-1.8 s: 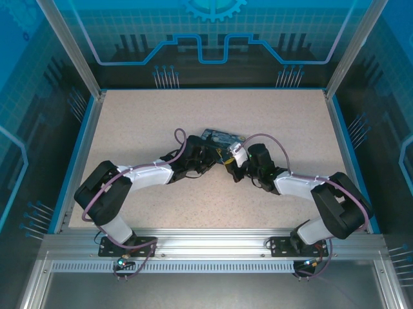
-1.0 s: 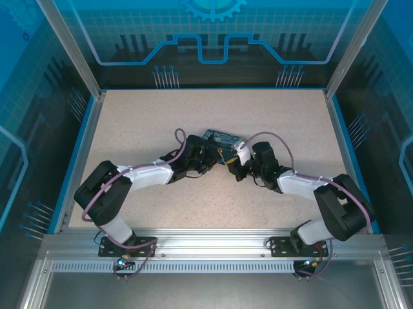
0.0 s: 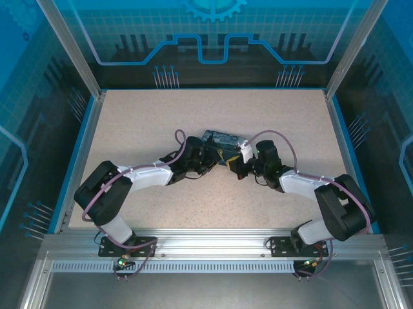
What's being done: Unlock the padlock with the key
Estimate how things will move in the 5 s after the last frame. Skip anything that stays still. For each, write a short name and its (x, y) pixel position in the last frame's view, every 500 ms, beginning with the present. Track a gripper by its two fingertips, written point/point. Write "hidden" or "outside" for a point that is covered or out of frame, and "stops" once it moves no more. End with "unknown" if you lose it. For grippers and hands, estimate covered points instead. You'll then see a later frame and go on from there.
Starry Night tin box: (223, 148) (222, 148) (221, 147) (218, 147) (215, 146) (213, 146) (213, 146) (215, 146) (220, 146) stops
small blue padlock: (223, 158) (221, 158) (220, 157) (217, 157) (213, 156) (212, 155) (212, 154) (213, 154) (219, 156) stops
small metal key: (228, 165) (226, 164) (224, 163) (221, 162) (216, 161) (215, 161) (215, 160) (217, 160) (223, 163) stops
robot's left gripper: (219, 161)/(221, 159) (218, 160)/(220, 158) (218, 159)/(219, 157) (217, 160)/(219, 158) (213, 158)/(215, 156) (204, 156)/(205, 154) (206, 154)/(208, 152) (212, 156)/(213, 154) (217, 158)/(219, 156) stops
robot's right gripper: (227, 162)/(228, 162) (226, 161)/(226, 161) (223, 159)/(223, 159) (223, 160)/(225, 159) (225, 163)/(237, 154) (224, 164)/(235, 149) (219, 168)/(227, 153) (226, 161)/(235, 154) (224, 161)/(230, 159) (222, 163)/(226, 162) (222, 161)/(226, 160)

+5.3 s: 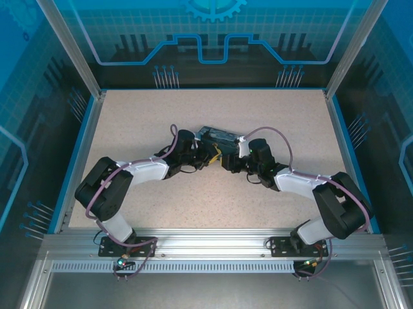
Starry Night tin box: (218, 144) (218, 144) (217, 146) (217, 150) stops
small blue padlock: (219, 154) (219, 154) (216, 162) (214, 167) (216, 169) stops
small metal key: (222, 161) (223, 161) (218, 169) (217, 174) stops
robot's left gripper: (217, 156)/(219, 154) (217, 157)/(219, 155) (212, 165)/(218, 159) (201, 175)/(206, 167) (207, 176)/(211, 168) (211, 174)/(214, 168) (214, 175)/(217, 168) (215, 172)/(217, 167) (217, 170)/(218, 168) stops
robot's right gripper: (221, 159)/(224, 158) (223, 159)/(224, 159) (219, 168)/(219, 168) (219, 174)/(219, 174) (221, 176)/(221, 176) (220, 175)/(220, 175) (220, 175)/(220, 175) (220, 175)/(220, 175) (220, 174)/(221, 174) (222, 168)/(229, 170) (229, 172)/(238, 168)

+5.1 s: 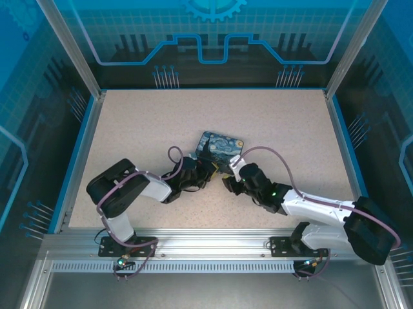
small blue padlock: (216, 171) (213, 170) (212, 170) hidden hidden hidden (211, 170) (208, 171) (206, 172) (209, 170) (209, 169)
robot's left gripper: (216, 169)/(217, 168) (214, 167)/(214, 167) (214, 167)/(214, 167) (214, 167)/(215, 167) (214, 167)/(214, 167) (213, 167)/(213, 167) (213, 167)/(213, 166) (209, 172)/(210, 171) (205, 176)/(208, 173) (208, 172)/(213, 168) (204, 170)/(212, 165)
robot's right gripper: (226, 176)/(235, 170) (218, 181)/(224, 172) (216, 177)/(221, 170) (219, 173)/(222, 168) (219, 171)/(219, 170) (217, 171)/(218, 171) (217, 173)/(221, 169) (226, 162)/(236, 157) (226, 159)/(236, 155) (226, 160)/(236, 156) (221, 166)/(231, 162)

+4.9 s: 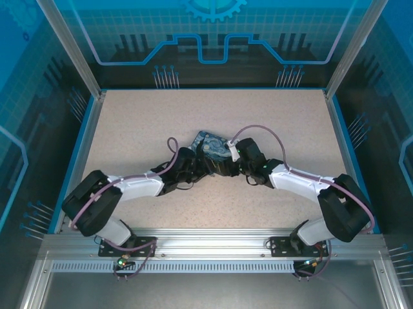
Starry Night tin box: (212, 153) (212, 153) (207, 151) (202, 149) (202, 149) (202, 149) (202, 149) (203, 148) stops
small blue padlock: (209, 169) (208, 169) (208, 168) (208, 167) (208, 167) (208, 167) (208, 167) (209, 166) (216, 162) (221, 158) (224, 154)
robot's left gripper: (206, 171)/(213, 167) (177, 154)/(187, 146) (173, 144)/(183, 136) (182, 136)/(190, 130) (191, 136)/(197, 130) (193, 135)/(199, 129) (194, 136)/(200, 130) (194, 138)/(200, 132) (198, 147)/(205, 142) (202, 150)/(209, 145) (205, 152)/(212, 147)
robot's right gripper: (222, 164)/(230, 160) (225, 162)/(240, 161) (210, 141)/(222, 141) (225, 145)/(236, 143) (208, 173)/(218, 170) (208, 170)/(215, 168) (208, 171)/(213, 169) (210, 169)/(211, 169) (219, 164)/(219, 164) (222, 163)/(222, 163) (223, 159)/(223, 159)

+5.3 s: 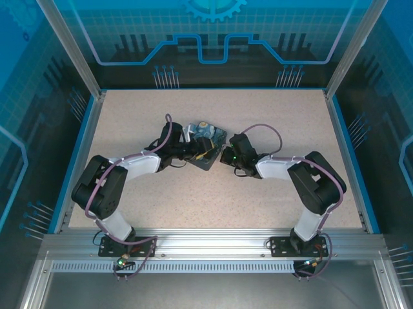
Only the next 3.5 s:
small blue padlock: (225, 151) (231, 147) (230, 165) (229, 179) stops
small metal key: hidden (234, 157) (230, 174) (230, 187) stops
robot's left gripper: (206, 152)/(213, 147) (205, 151)/(213, 145) (187, 126)/(198, 120) (166, 133)/(179, 127) (144, 135)/(162, 128) (122, 149)/(146, 144) (131, 158)/(153, 156) (139, 146)/(161, 147)
robot's right gripper: (225, 154)/(225, 154) (234, 149)/(234, 149) (233, 170)/(233, 170) (230, 183)/(233, 184) (239, 170)/(254, 171) (275, 152)/(299, 155) (269, 152)/(291, 150) (267, 146)/(288, 144)

